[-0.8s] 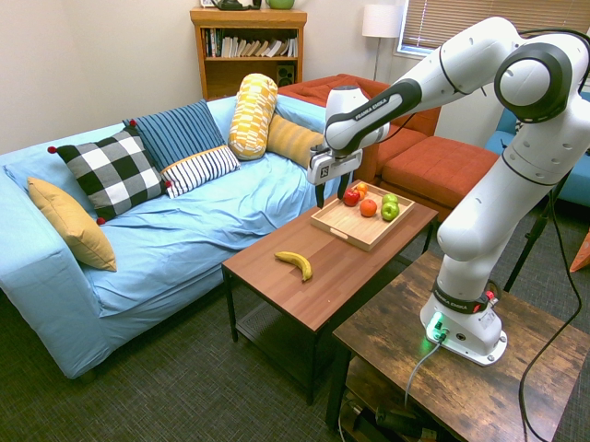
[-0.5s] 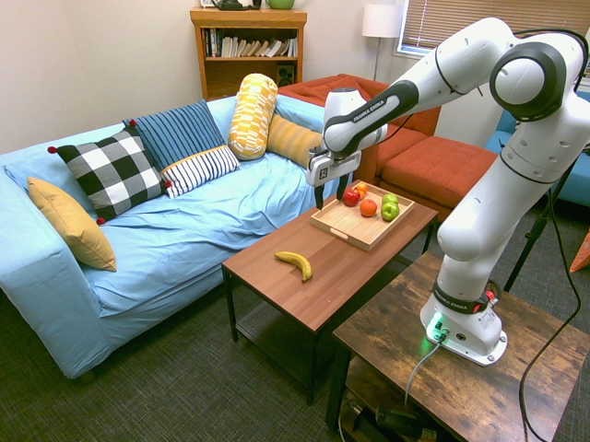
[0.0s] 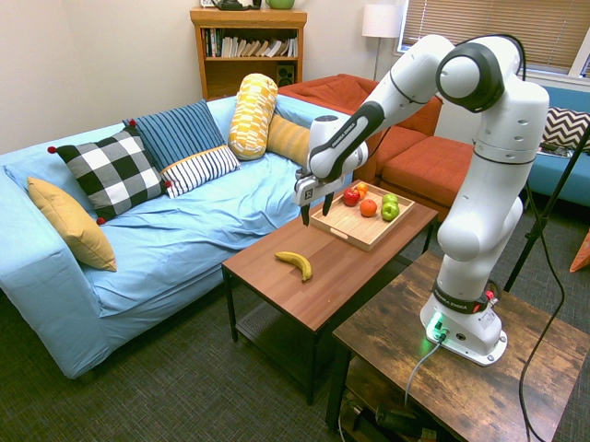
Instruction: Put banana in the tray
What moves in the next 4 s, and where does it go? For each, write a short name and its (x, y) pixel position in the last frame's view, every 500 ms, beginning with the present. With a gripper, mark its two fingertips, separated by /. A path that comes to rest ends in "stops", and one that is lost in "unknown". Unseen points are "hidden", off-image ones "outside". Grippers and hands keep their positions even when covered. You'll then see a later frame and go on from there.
yellow banana: (296, 263) (296, 263) (296, 263) (296, 263) (297, 263) (297, 251) (315, 215) (347, 203) (359, 214)
robot gripper: (306, 226)/(324, 215) (295, 253)/(312, 242) (293, 265)/(310, 253) (292, 273)/(308, 262) (297, 271)/(306, 264) (300, 255)/(306, 250) (316, 219)/(323, 215) (348, 208)/(356, 203) (360, 218)/(367, 214)

